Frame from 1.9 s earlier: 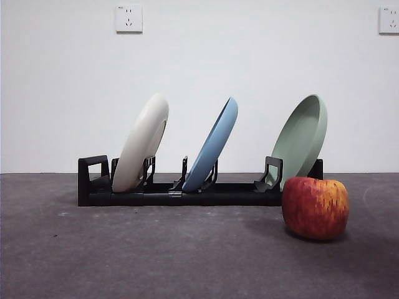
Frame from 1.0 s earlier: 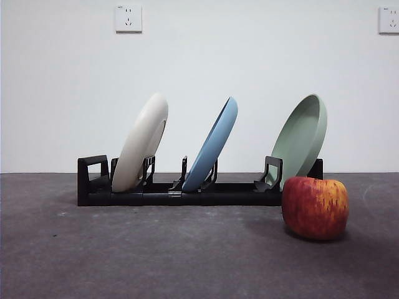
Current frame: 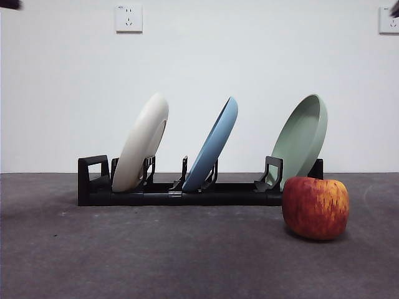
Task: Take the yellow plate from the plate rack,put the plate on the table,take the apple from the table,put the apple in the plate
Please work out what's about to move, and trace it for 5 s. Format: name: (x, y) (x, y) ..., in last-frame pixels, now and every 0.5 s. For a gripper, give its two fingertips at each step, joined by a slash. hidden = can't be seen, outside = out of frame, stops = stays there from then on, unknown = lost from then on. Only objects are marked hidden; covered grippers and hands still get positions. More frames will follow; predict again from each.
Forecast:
pale yellow plate: (140, 143) (140, 143) (140, 143) (140, 143) (142, 141) (113, 52) (116, 93) (148, 211) (157, 237) stops
left gripper: (22, 7)/(32, 0) (76, 34)/(90, 20) (126, 65)/(143, 53) (145, 103)/(164, 96) (159, 103)/(168, 104) outside (170, 80)/(178, 73) (197, 235)/(266, 215) (205, 142)/(270, 147) outside outside
right gripper: (368, 0)/(390, 16) (349, 16)/(375, 40) (345, 19)/(372, 47) (346, 20)/(373, 47) (350, 25)/(378, 49) (350, 25)/(378, 49) (349, 25)/(378, 49) (350, 25)/(379, 49) (336, 19)/(367, 48) (282, 78)/(334, 91) (274, 192)/(338, 180)

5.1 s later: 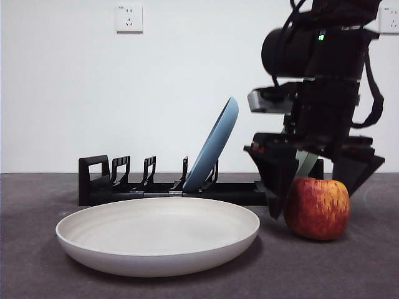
red apple: (315, 208) (297, 150) (203, 105) (173, 207) (169, 211) stops
right gripper: (275, 218)/(342, 201) (266, 160)/(323, 141) (168, 113)/(229, 105) (137, 223)/(200, 198) (133, 228)/(198, 202) (127, 225)/(195, 204) (125, 180)/(193, 168) (162, 43)/(217, 55) (263, 12)/(313, 11) (349, 40)/(398, 36) (358, 98)/(398, 97)

